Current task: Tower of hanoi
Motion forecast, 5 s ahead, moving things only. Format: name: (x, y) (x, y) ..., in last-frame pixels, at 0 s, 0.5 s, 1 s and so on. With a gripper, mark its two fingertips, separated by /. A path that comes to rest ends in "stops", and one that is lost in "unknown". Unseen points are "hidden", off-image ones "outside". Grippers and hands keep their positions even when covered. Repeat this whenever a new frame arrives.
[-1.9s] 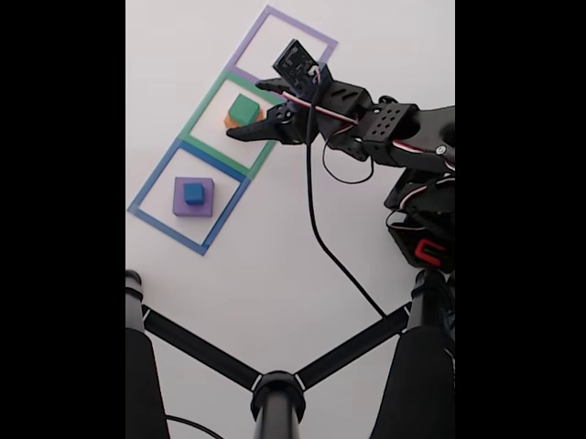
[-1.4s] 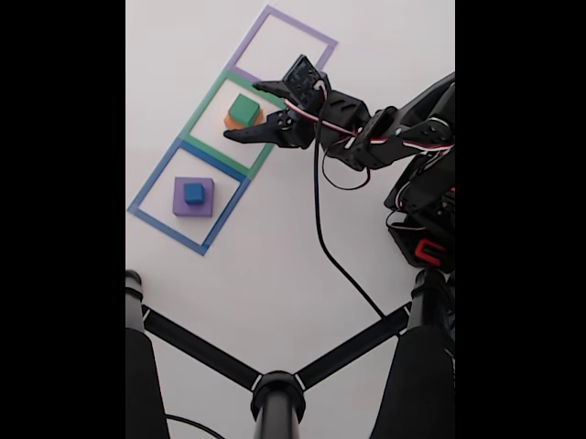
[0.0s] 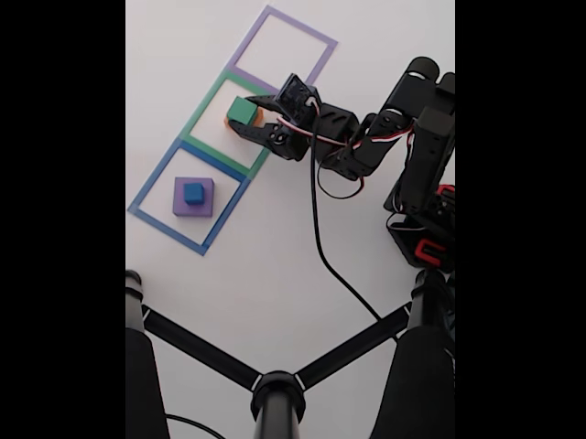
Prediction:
green cube: (243, 112) (240, 93) (275, 60) (321, 36) (323, 34) (315, 39) (301, 45) (292, 51) (290, 57) stops
black robot gripper: (246, 98)/(229, 122) (246, 80)/(227, 105) (283, 48)/(263, 74) (329, 26)/(308, 50) (332, 24)/(310, 44) (326, 30)/(299, 46) (311, 35)/(286, 51) (302, 41)/(277, 57) (299, 46)/(274, 63) (297, 41)/(266, 61) (300, 29)/(269, 52)

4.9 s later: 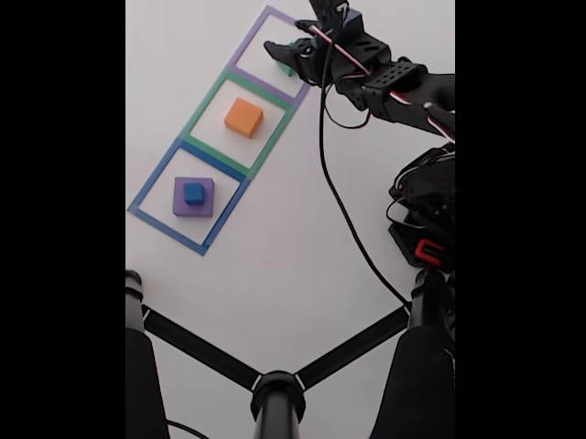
black robot gripper: (296, 24)/(265, 44) (315, 52)/(288, 82) (314, 88)/(294, 125) (280, 125)/(266, 169) (238, 141)/(226, 190) (214, 154)/(205, 205) (196, 164)/(189, 215) (189, 170)/(184, 222) (190, 176)/(185, 226) (187, 178)/(182, 219) (186, 179)/(182, 208)

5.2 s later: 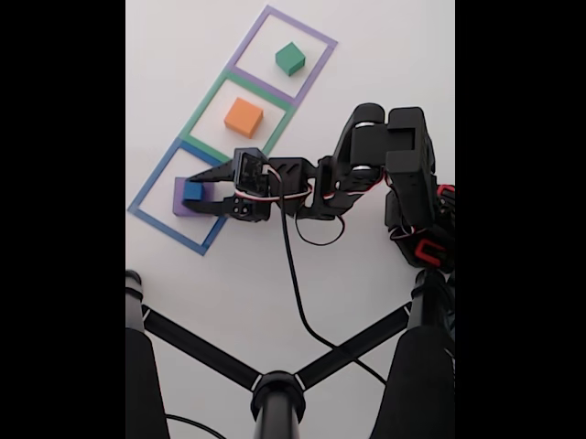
small blue cube: (192, 191) (184, 186) (160, 129) (215, 88) (270, 48) (313, 18) (305, 29) (299, 38) (295, 40) (290, 41) (290, 46)
black robot gripper: (186, 179)/(182, 203) (178, 174)/(174, 198) (157, 118)/(149, 143) (216, 78)/(204, 100) (275, 39)/(259, 56) (320, 9)/(301, 24) (311, 20)/(291, 33) (305, 28)/(284, 41) (300, 30)/(280, 42) (296, 31)/(276, 44) (295, 35)/(276, 48)

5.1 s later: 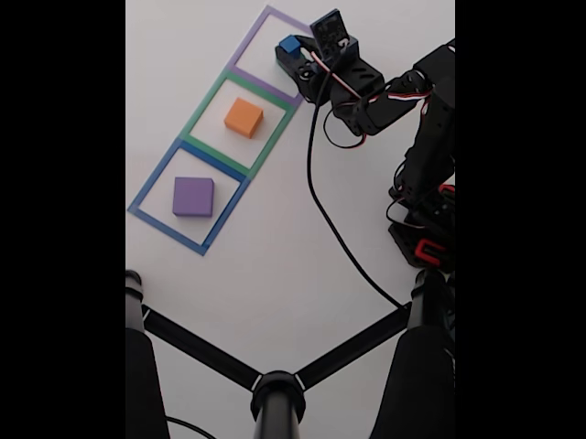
black robot gripper: (295, 36)/(276, 48) (295, 36)/(265, 55) (294, 16)/(259, 41) (326, 10)/(291, 38) (344, 37)/(311, 75) (302, 68)/(269, 113) (273, 83)/(241, 130) (260, 83)/(229, 135) (258, 89)/(228, 140) (259, 95)/(231, 142) (256, 98)/(233, 134)

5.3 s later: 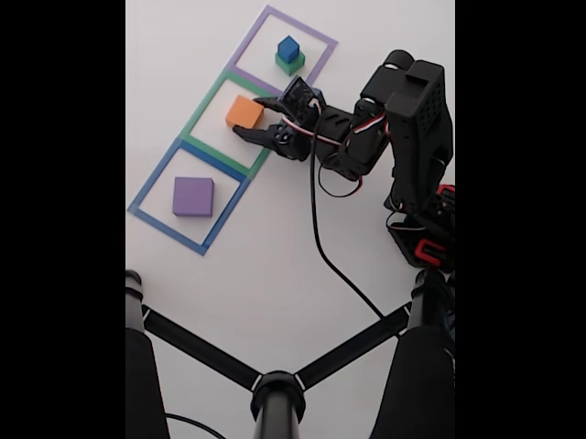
orange cube: (244, 114) (240, 107) (236, 100) (251, 111) (262, 132) (239, 162) (202, 181) (190, 186) (193, 188) stops
black robot gripper: (254, 100)/(233, 129) (251, 92)/(230, 123) (248, 85)/(226, 116) (263, 96)/(243, 130) (272, 114)/(255, 153) (245, 140)/(232, 182) (204, 161)/(196, 200) (193, 165)/(187, 206) (195, 169)/(188, 206) (194, 171)/(188, 209) (190, 167)/(184, 212)

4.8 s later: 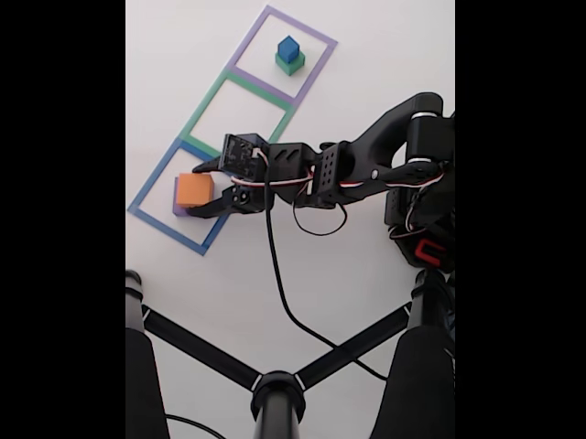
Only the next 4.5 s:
black robot gripper: (192, 171)/(186, 211) (188, 160)/(180, 212) (260, 83)/(240, 130) (331, 18)/(300, 57) (375, 4)/(340, 27) (344, 21)/(307, 48) (322, 36)/(283, 61) (312, 38)/(273, 64) (302, 37)/(266, 63) (295, 38)/(261, 62)

